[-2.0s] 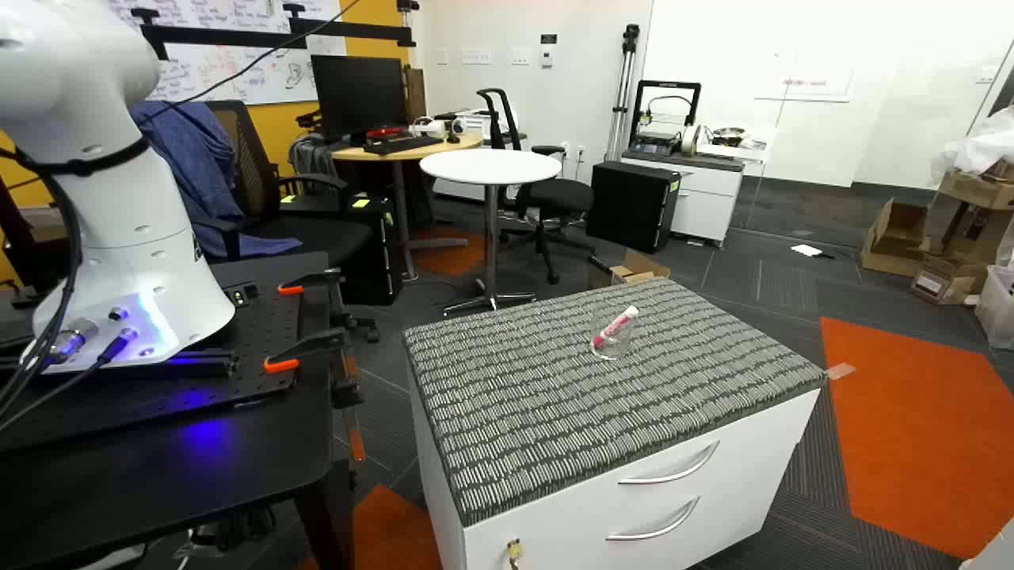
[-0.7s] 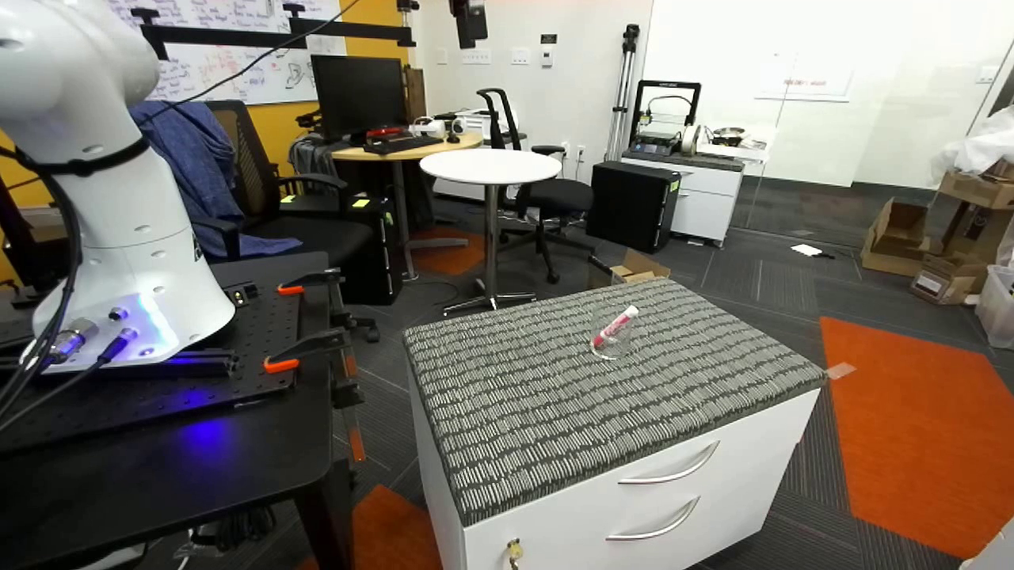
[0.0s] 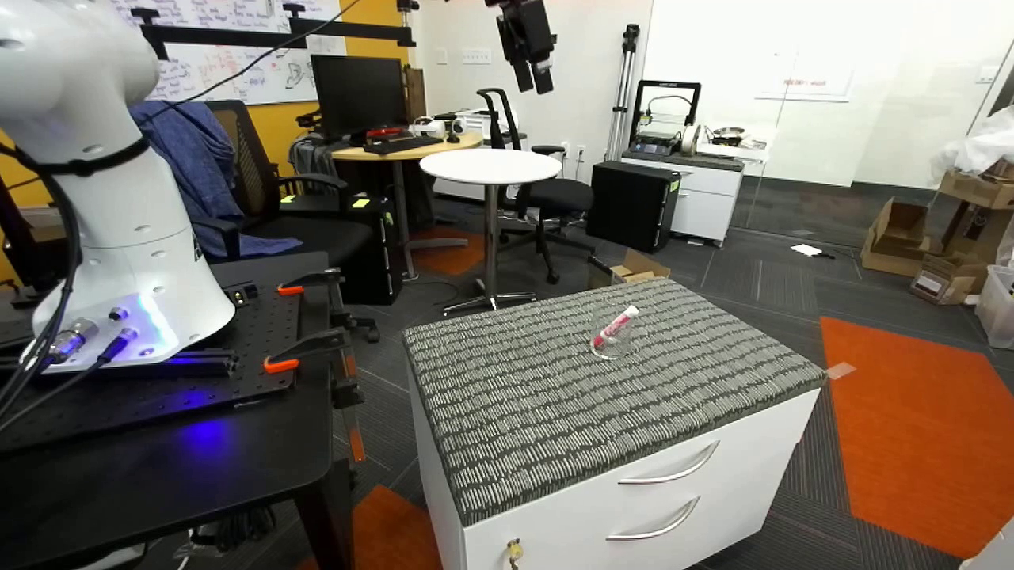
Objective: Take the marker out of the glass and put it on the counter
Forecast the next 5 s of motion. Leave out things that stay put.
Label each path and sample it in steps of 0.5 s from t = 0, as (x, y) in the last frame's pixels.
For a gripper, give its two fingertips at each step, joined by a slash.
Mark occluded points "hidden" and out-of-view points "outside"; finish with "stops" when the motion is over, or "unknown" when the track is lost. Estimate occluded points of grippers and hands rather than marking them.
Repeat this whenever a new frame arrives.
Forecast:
gripper: (548, 92)/(529, 90) (561, 152)/(543, 142) (579, 185)/(561, 172) (584, 191)/(566, 177) (581, 207)/(565, 191) (582, 242)/(570, 221) (600, 264)/(588, 242) (614, 286)/(606, 270) (615, 303)/(606, 284) (614, 313)/(607, 297) (619, 309)/(611, 293)

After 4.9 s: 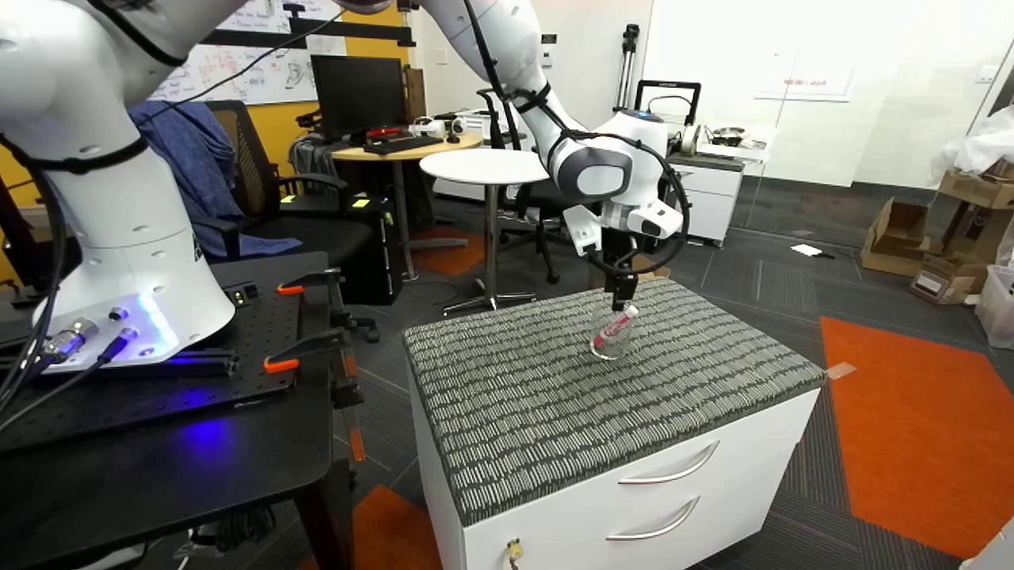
red and white marker: (615, 326) (615, 326) (615, 326) (615, 326) (616, 326) (620, 322) (623, 318) (627, 309) (624, 295) (621, 284) (615, 287)
gripper: (618, 310)/(610, 293) (621, 311)/(613, 294) (628, 318)/(619, 300) (630, 323)/(622, 309) (631, 319)/(625, 311) (632, 316)/(627, 309) (633, 313)/(630, 308) (643, 296)/(639, 291) (638, 281)/(634, 276) (633, 265)/(629, 260) (637, 267)/(634, 261)

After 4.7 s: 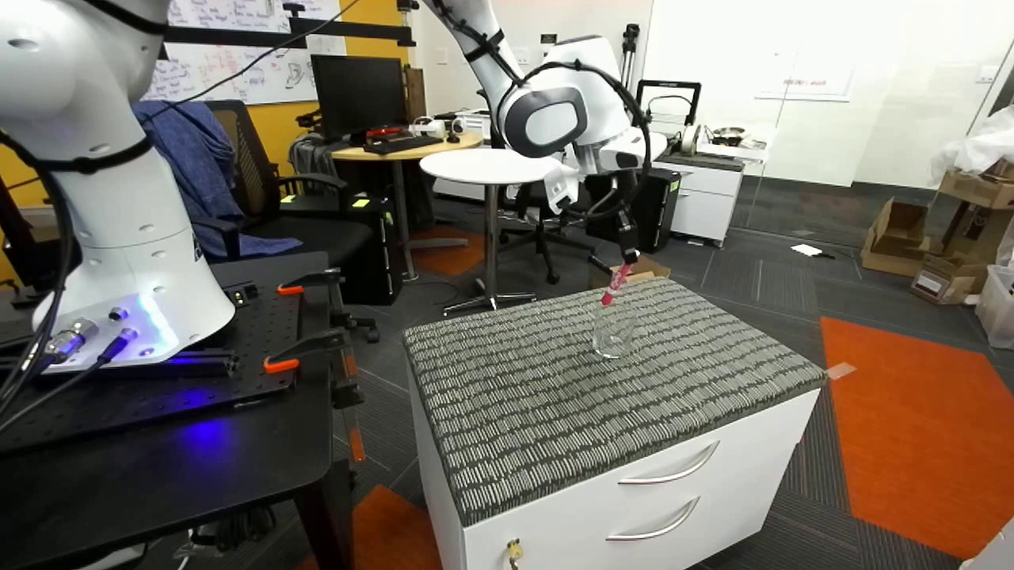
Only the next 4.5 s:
red and white marker: (619, 279) (612, 295) (604, 310) (600, 328) (598, 346) (598, 364) stops
gripper: (633, 262)/(630, 257) (633, 278)/(631, 271) (622, 299)/(622, 292) (620, 319)/(621, 312) (611, 336)/(611, 329) (607, 341)/(609, 326) (617, 337)/(620, 307) (630, 312)/(630, 282) (634, 287)/(626, 259) (639, 268)/(623, 242)

